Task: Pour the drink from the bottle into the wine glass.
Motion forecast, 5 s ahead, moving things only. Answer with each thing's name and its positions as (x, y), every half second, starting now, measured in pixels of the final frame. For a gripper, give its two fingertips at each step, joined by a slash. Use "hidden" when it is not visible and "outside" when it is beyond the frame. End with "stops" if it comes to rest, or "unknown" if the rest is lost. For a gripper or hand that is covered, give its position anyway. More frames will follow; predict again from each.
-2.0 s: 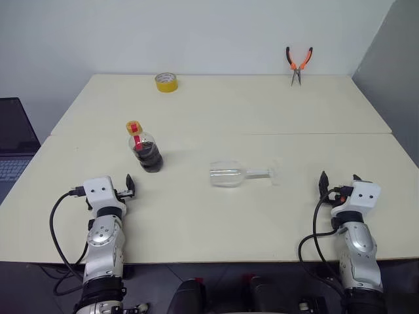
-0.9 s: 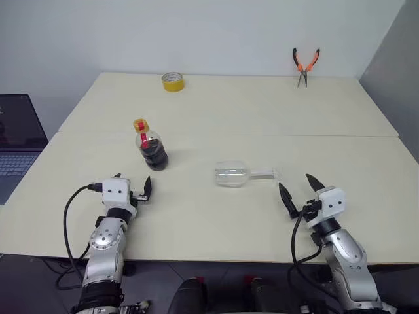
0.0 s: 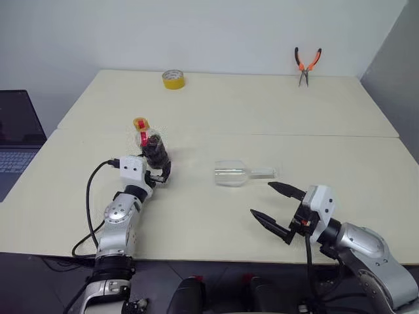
plastic bottle of dark drink: (152, 147) (152, 146) (155, 145) (155, 145) (166, 148) (185, 155) (200, 161) (201, 160) (200, 160) (196, 161) (189, 158)
yellow bottle cap: (141, 124) (141, 123) (146, 122) (147, 122) (162, 127) (186, 134) (206, 140) (207, 139) (206, 138) (200, 142) (193, 138)
left gripper: (142, 155)/(170, 162) (140, 149)/(168, 154) (145, 145)/(174, 150) (145, 144)/(170, 146) (157, 146)/(178, 150) (175, 153)/(195, 158) (189, 158)/(208, 165) (190, 157)/(209, 164) (189, 158)/(209, 165) (186, 160)/(205, 168) (179, 158)/(199, 165)
right gripper: (250, 209)/(268, 183) (246, 194)/(265, 168) (246, 192)/(266, 167) (245, 190)/(264, 165) (232, 178)/(252, 156) (211, 160)/(234, 142) (194, 146)/(219, 132) (196, 141)/(214, 132) (197, 141)/(209, 132) (202, 145)/(212, 130) (193, 151)/(211, 132)

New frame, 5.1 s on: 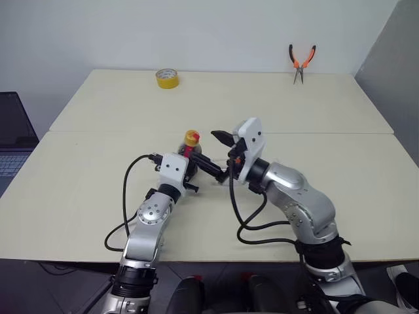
yellow bottle cap: (192, 137) (197, 139) (198, 139) (202, 141) (198, 142) (193, 142) (194, 140) (196, 140) (192, 140) (193, 139) (195, 140)
right gripper: (190, 152)/(211, 132) (184, 140)/(209, 128) (188, 138)/(200, 132) (193, 143)/(202, 133) (198, 147)/(211, 131) (206, 151)/(228, 131) (189, 142)/(213, 124) (196, 141)/(221, 125) (217, 142)/(242, 128) (189, 142)/(214, 123) (190, 141)/(215, 122)

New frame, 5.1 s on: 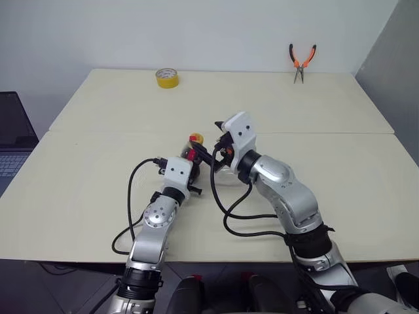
plastic bottle of dark drink: (191, 160) (191, 160) (190, 159) (190, 159) (191, 159) (189, 157) (186, 152) (184, 147) (182, 145) (173, 144) (166, 144)
yellow bottle cap: (196, 140) (196, 139) (195, 139) (195, 138) (195, 137) (218, 132) (275, 147) (312, 181) (308, 194) hidden hidden
left gripper: (180, 160)/(200, 167) (180, 160)/(200, 167) (179, 159)/(199, 167) (179, 159)/(199, 166) (180, 159)/(199, 166) (178, 157)/(198, 163) (175, 154)/(196, 159) (173, 150)/(195, 154) (172, 148)/(193, 153) (163, 146)/(184, 149) (155, 145)/(179, 148)
right gripper: (191, 141)/(215, 122) (190, 140)/(216, 122) (187, 139)/(213, 123) (180, 141)/(203, 128) (187, 137)/(199, 131) (210, 132)/(222, 126) (267, 146)/(280, 141) (304, 178)/(318, 177) (296, 192)/(320, 190) (265, 176)/(293, 162) (249, 175)/(276, 157)

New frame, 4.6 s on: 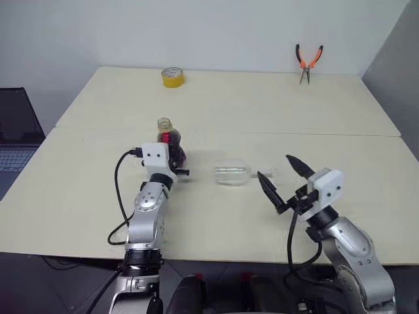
plastic bottle of dark drink: (171, 143) (165, 144) (160, 144) (155, 145) (156, 145) (155, 146) (154, 146) stops
clear wine glass: (245, 172) (245, 172) (245, 172) (245, 172) (245, 172) (244, 173) (243, 172) (241, 160) (239, 151) (230, 151) (236, 158)
left gripper: (160, 146)/(181, 148) (154, 145)/(178, 148) (147, 144)/(174, 147) (141, 150)/(171, 153) (159, 171)/(185, 178) (189, 172)/(208, 191) (187, 173)/(204, 194) (188, 172)/(205, 193) (190, 175)/(206, 196) (187, 174)/(202, 195) (186, 169)/(202, 191)
right gripper: (257, 171)/(286, 155) (247, 176)/(273, 157) (236, 180)/(260, 159) (231, 187)/(253, 164) (250, 191)/(270, 167) (256, 183)/(268, 158) (250, 179)/(257, 162) (250, 165)/(254, 154) (242, 162)/(249, 157) (227, 165)/(237, 164) (220, 168)/(240, 160)

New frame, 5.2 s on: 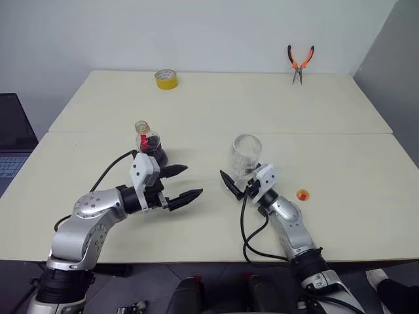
plastic bottle of dark drink: (151, 147) (152, 147) (152, 147) (152, 147) (156, 146) (156, 146) (156, 145) (161, 142) (166, 138) (179, 130) (201, 120)
clear wine glass: (244, 162) (232, 155) (233, 156) (234, 158) (240, 160) stops
left gripper: (188, 167)/(203, 189) (190, 166)/(205, 188) (191, 166)/(207, 186) (166, 177)/(191, 186) (146, 156)/(174, 164) (141, 151)/(170, 158) (141, 150)/(169, 156) (147, 144)/(172, 149) (153, 138)/(176, 142) (168, 126)/(188, 132) (191, 116)/(206, 126)
right gripper: (220, 170)/(246, 158) (221, 168)/(247, 154) (227, 184)/(245, 167) (247, 211)/(267, 189) (245, 198)/(266, 175) (242, 198)/(263, 174) (240, 200)/(261, 175) (241, 199)/(262, 173) (242, 198)/(263, 171) (242, 193)/(264, 166) (246, 173)/(271, 152)

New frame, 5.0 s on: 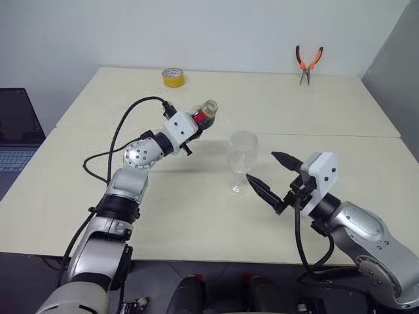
plastic bottle of dark drink: (201, 120) (219, 117) (219, 115) (219, 112) (219, 111) (219, 110) (218, 108) (217, 107) stops
left gripper: (191, 116)/(206, 126) (210, 110)/(222, 122) (213, 107)/(223, 115) (215, 103)/(223, 108) (218, 103)/(227, 101) (219, 104)/(227, 99) (219, 105)/(228, 97) (218, 105)/(226, 97) stops
right gripper: (246, 173)/(271, 152) (240, 171)/(264, 149) (240, 170)/(265, 148) (240, 168)/(265, 147) (240, 169)/(265, 148) (239, 167)/(264, 146) (239, 167)/(264, 146) (238, 167)/(264, 145) (238, 168)/(263, 147) stops

